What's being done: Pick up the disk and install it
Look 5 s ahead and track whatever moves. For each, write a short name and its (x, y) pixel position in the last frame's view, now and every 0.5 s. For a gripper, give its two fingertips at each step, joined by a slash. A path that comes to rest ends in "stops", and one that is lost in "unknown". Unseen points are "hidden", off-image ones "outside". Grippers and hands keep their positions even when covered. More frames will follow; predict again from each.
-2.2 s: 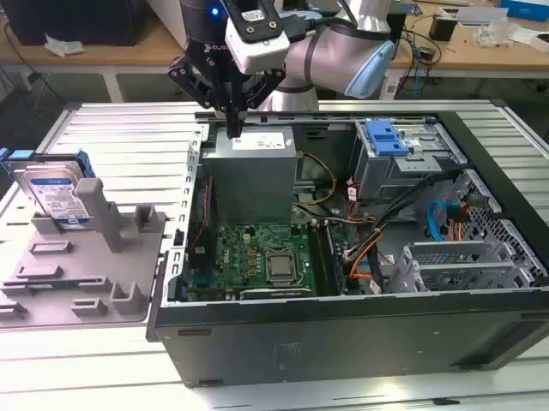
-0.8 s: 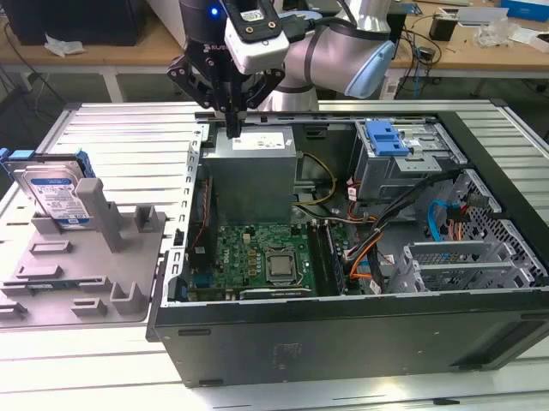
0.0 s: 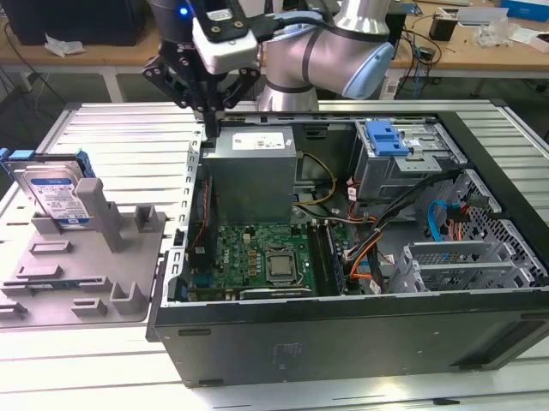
gripper: (216, 135)/(215, 135) (198, 134)/(198, 134) (181, 131)/(181, 131) (160, 129)/(160, 129) (132, 127)/(131, 127) (109, 126)/(108, 126) (90, 125)/(90, 125) (72, 124)/(72, 124) (45, 122)/(45, 122) (24, 122)/(24, 122) (21, 122)/(20, 122)

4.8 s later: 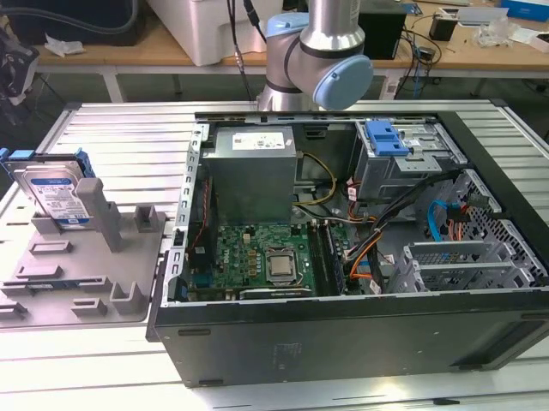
gripper: (21, 122)/(20, 122) (20, 122)/(20, 122) (20, 122)/(20, 122) (20, 122)/(19, 122) (19, 122)/(19, 122) (17, 123)/(17, 123) (17, 123)/(16, 123) (16, 125)/(16, 125) (24, 125)/(8, 128) (31, 124)/outside (31, 123)/outside

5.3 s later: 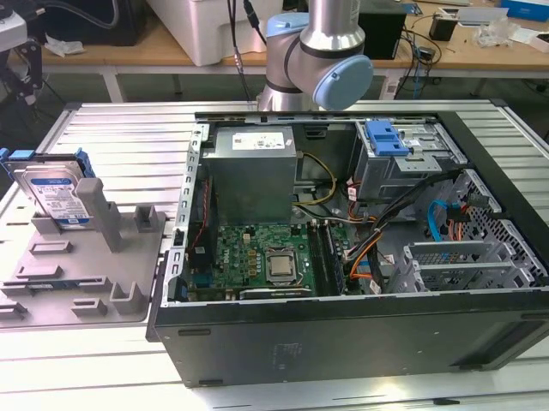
gripper: (30, 123)/outside (30, 123)/outside (29, 123)/outside (28, 123)/outside (27, 124)/(2, 140) (26, 126)/(4, 142) (24, 127)/(6, 143) (23, 128)/(8, 145) stops

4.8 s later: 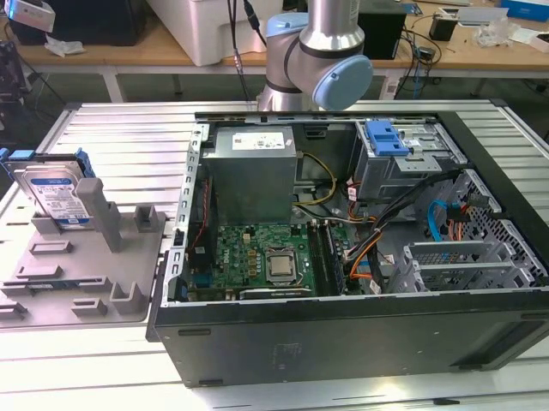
gripper: (21, 128)/(10, 145) (21, 129)/(10, 146) (22, 131)/(10, 148) (23, 134)/(12, 151) (23, 138)/(12, 155) (24, 141)/(13, 158) (26, 143)/(15, 160) (27, 145)/(16, 161) (27, 146)/(17, 163) stops

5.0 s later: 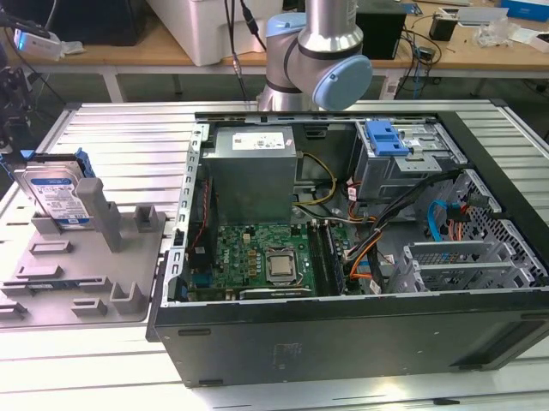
gripper: (28, 149)/(18, 166) (29, 152)/(19, 169) (30, 154)/(19, 172) (31, 157)/(21, 174) (32, 159)/(22, 176) (33, 161)/(23, 178) (34, 162)/(24, 179) (34, 163)/(24, 180) (35, 165)/(25, 182) stops

